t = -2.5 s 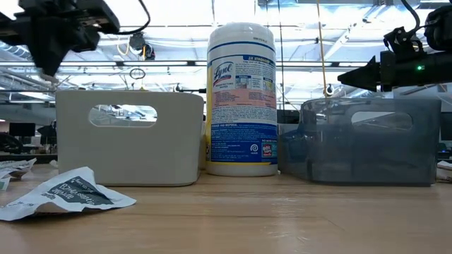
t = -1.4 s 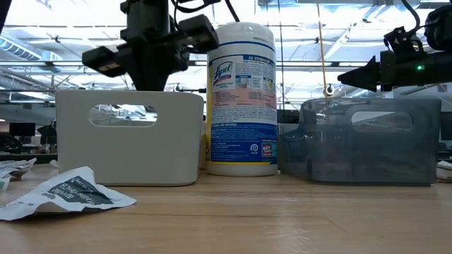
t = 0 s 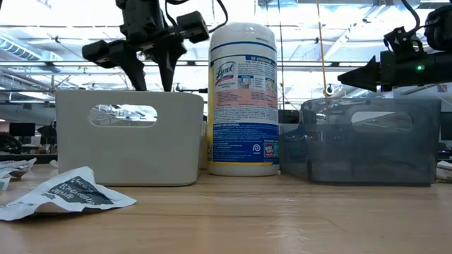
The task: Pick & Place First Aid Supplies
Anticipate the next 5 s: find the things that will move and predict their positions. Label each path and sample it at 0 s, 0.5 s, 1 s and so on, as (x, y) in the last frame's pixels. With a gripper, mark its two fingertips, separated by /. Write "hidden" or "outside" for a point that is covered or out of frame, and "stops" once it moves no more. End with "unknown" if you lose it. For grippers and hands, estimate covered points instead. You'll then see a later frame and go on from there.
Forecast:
small white packet: (60, 164) (60, 164) (60, 164) (60, 164) (60, 164) (60, 164) hidden hidden (69, 92) (83, 87) (124, 76)
robot's left gripper: (145, 98)/(166, 93) (135, 96)/(152, 91) (92, 115)/(110, 112) (46, 138)/(66, 138) (43, 153)/(62, 155) (50, 167)/(70, 168) (58, 168)/(62, 168) (58, 140)/(59, 140) (69, 95)/(70, 95) (82, 90)/(83, 90) (137, 69)/(137, 69)

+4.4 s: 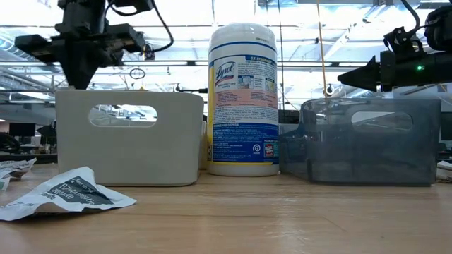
small white packet: (73, 91) (122, 73) (133, 88) hidden hidden hidden hidden hidden hidden hidden hidden
robot's left gripper: (74, 94)/(74, 94) (125, 75)/(126, 75) (140, 90)/(141, 90) (148, 112)/(150, 112) (140, 115)/(160, 111) (131, 105)/(162, 97) (131, 85)/(154, 76) (76, 105)/(99, 101) (29, 137)/(56, 136) (19, 157)/(46, 158) (11, 162)/(38, 164)

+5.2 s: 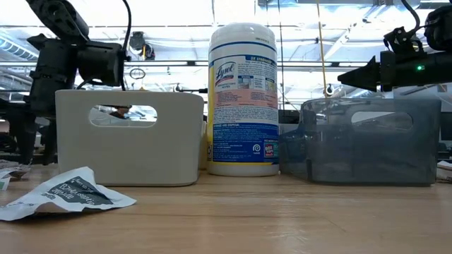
small white packet: (25, 168) (39, 165) (48, 158) (73, 127) (99, 96) (119, 71) hidden hidden hidden hidden hidden
robot's left gripper: (20, 163)/(38, 164) (31, 164)/(32, 164) (47, 152)/(47, 152) (47, 104)/(47, 104) (76, 81)/(76, 81) (122, 59)/(122, 59) (142, 93)/(142, 93) (135, 107)/(142, 106) (123, 95)/(153, 89) (89, 89)/(112, 78) (7, 123)/(20, 118)

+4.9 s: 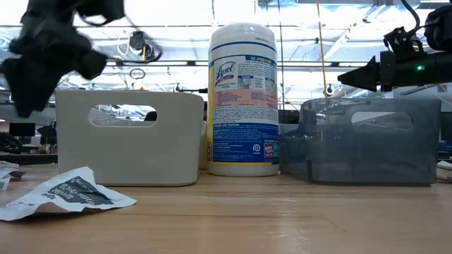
small white packet: (6, 166) (6, 166) (6, 166) (6, 166) (6, 166) hidden hidden hidden (132, 73) (144, 101) (148, 113)
Lysol wipes canister: (244, 99) (244, 99) (244, 99) (244, 99) (244, 99) (244, 99) (244, 99) (244, 99) (244, 99) (250, 100) (253, 100)
robot's left gripper: (22, 115)/(35, 109) (10, 135)/(24, 130) (1, 148)/(18, 150) outside/(1, 161) outside (13, 163)/(13, 164) (69, 118)/(70, 118) (76, 93)/(76, 93) (134, 76)/(134, 76) (156, 97)/(156, 97) (150, 111)/(153, 111)

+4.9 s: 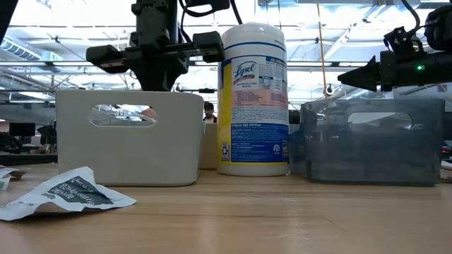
robot's left gripper: (154, 111)/(155, 111) (129, 111)/(148, 112) (126, 93)/(153, 92) (132, 81)/(151, 77) (69, 100)/(89, 97) outside/(24, 122) outside/(11, 149) outside/(14, 156) outside outside outside

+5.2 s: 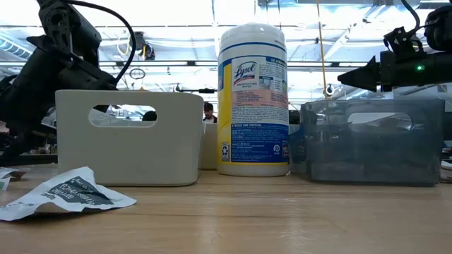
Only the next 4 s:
small white packet: hidden hidden (42, 131) (82, 94) (131, 77) hidden hidden hidden hidden
robot's left gripper: outside outside (36, 128)/(37, 128) (74, 96)/(74, 96) (133, 65)/(133, 65) (151, 94)/(151, 94) (144, 116)/(149, 115) (129, 118)/(166, 112) (107, 88)/(142, 83)

